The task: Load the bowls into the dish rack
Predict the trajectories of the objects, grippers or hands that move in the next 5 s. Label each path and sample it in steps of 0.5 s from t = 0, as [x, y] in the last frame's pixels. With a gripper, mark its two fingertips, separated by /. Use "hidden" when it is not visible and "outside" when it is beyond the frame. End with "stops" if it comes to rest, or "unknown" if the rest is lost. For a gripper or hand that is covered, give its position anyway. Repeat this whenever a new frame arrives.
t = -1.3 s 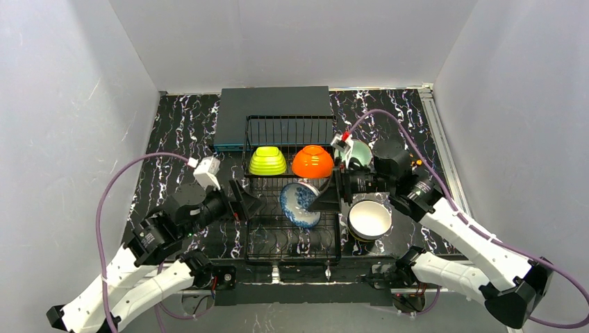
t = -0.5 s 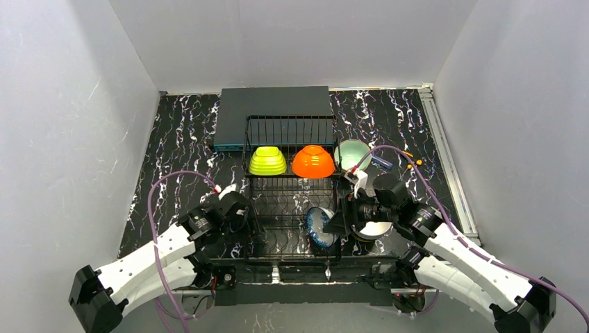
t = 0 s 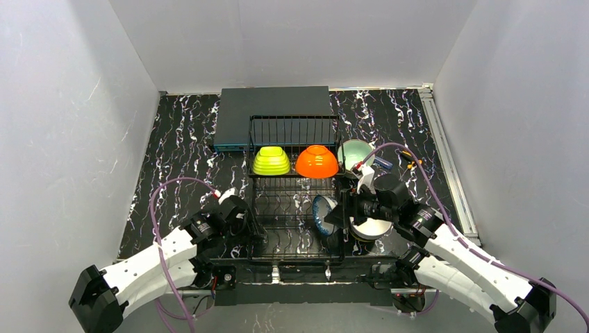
blue and white patterned bowl: [325, 214] [326, 211] [326, 207] [325, 204] [317, 202] [317, 204] [317, 204] [317, 204] [317, 207] [310, 219] [315, 219]
robot's left gripper: [252, 238]/[264, 233] [248, 219]/[269, 210] [242, 209]/[262, 199] [253, 207]/[267, 203] [277, 214]/[286, 220] [300, 216]/[309, 226] [314, 214]/[322, 222] [324, 220]/[327, 223] [325, 223]/[326, 224] [313, 229]/[314, 230] [321, 226]/[322, 227]
robot's right gripper: [325, 217]/[338, 211] [329, 213]/[344, 208] [329, 208]/[344, 204] [323, 205]/[338, 203] stops

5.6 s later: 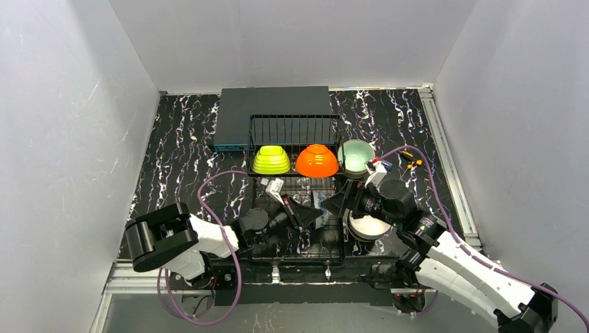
blue and white patterned bowl: [319, 212] [327, 211] [331, 205] [334, 211] [339, 222] [341, 226] stops
robot's left gripper: [322, 210]/[322, 210] [329, 210]/[330, 210] [335, 205]/[335, 205] [335, 212]/[336, 212] [339, 225]/[339, 225] [341, 230]/[342, 230] [342, 227]/[343, 228] [345, 225]/[345, 225] [343, 231]/[343, 230] [337, 232]/[337, 232] [335, 235]/[336, 234]

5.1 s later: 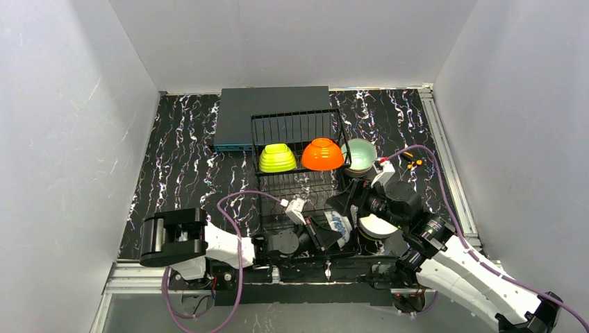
robot's left gripper: [340, 235]/[341, 235] [331, 244]/[343, 246] [325, 237]/[343, 241] [296, 226]/[318, 232] [269, 218]/[296, 225] [270, 220]/[295, 222] [271, 222]/[293, 218] [276, 218]/[297, 210] [281, 216]/[301, 206] stops
robot's right gripper: [328, 199]/[346, 197] [328, 199]/[347, 197] [331, 202]/[350, 200] [332, 204]/[352, 202] [343, 198]/[368, 196] [349, 210]/[374, 208] [361, 225]/[376, 222] [365, 228]/[377, 225] [366, 227]/[368, 226] [366, 225]/[366, 225] [359, 232]/[371, 228]

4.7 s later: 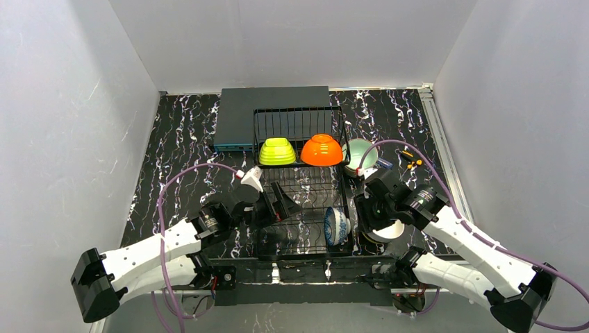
white bowl: [383, 224] [382, 224] [379, 222] [364, 222] [347, 227] [339, 232] [339, 235] [341, 237] [340, 237] [339, 237] [331, 240]
robot's left gripper: [281, 216]/[301, 208] [283, 213]/[303, 207] [288, 208]/[306, 211] [290, 212]/[302, 232] [299, 208]/[300, 242] [318, 215]/[306, 251] [334, 224]/[319, 257] [339, 230]/[328, 254] [339, 229]/[324, 259] [338, 231]/[330, 252] [329, 231]/[322, 252]
robot's right gripper: [359, 228]/[370, 224] [365, 230]/[366, 230] [362, 222]/[362, 222] [350, 229]/[350, 229] [336, 238]/[336, 238] [332, 241]/[332, 241] [331, 242]/[331, 242] [332, 243]/[332, 243] [330, 242]/[330, 242] [329, 242]/[329, 242] [327, 243]/[329, 234]

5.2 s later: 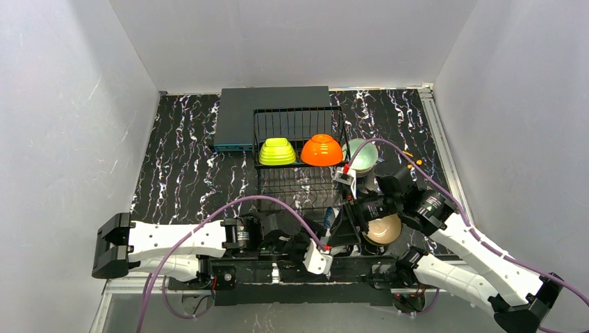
white bowl: [328, 242] [310, 240] [299, 229] [292, 221] [291, 215] [294, 207] [297, 200] [302, 197] [306, 195] [311, 192] [313, 190]
robot's left gripper: [326, 232]/[320, 253] [315, 228]/[314, 249] [293, 216]/[304, 233] [287, 218]/[304, 228] [289, 215]/[307, 219] [289, 210]/[306, 212] [292, 202]/[309, 204] [299, 198]/[316, 201] [302, 196]/[319, 199] [306, 193]/[323, 196] [307, 189]/[324, 191]
robot's right gripper: [327, 243]/[329, 231] [326, 234]/[334, 219] [336, 212]/[356, 203] [335, 209]/[357, 205] [330, 203]/[351, 201] [330, 202]/[347, 203] [330, 207]/[342, 207] [329, 209]/[341, 209] [328, 208]/[344, 207] stops

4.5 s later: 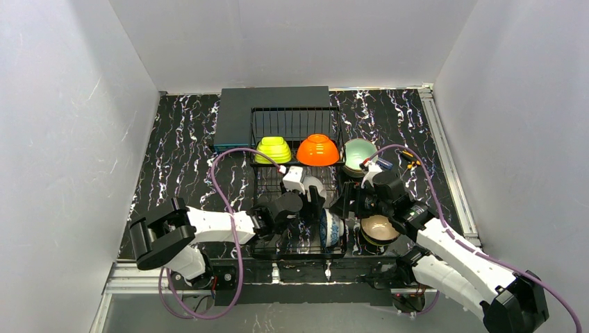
blue and white patterned bowl: [332, 228] [332, 228] [332, 227] [332, 228] [332, 228] [331, 229] [329, 232] [325, 235] stops
robot's left gripper: [306, 193]/[323, 196] [307, 189]/[324, 191] [311, 185]/[328, 186] [311, 188]/[327, 188] [311, 187]/[327, 186] [305, 188]/[331, 188] [305, 193]/[329, 194] [305, 200]/[326, 201] [306, 203]/[325, 203] [306, 204]/[320, 204] [299, 203]/[321, 205]

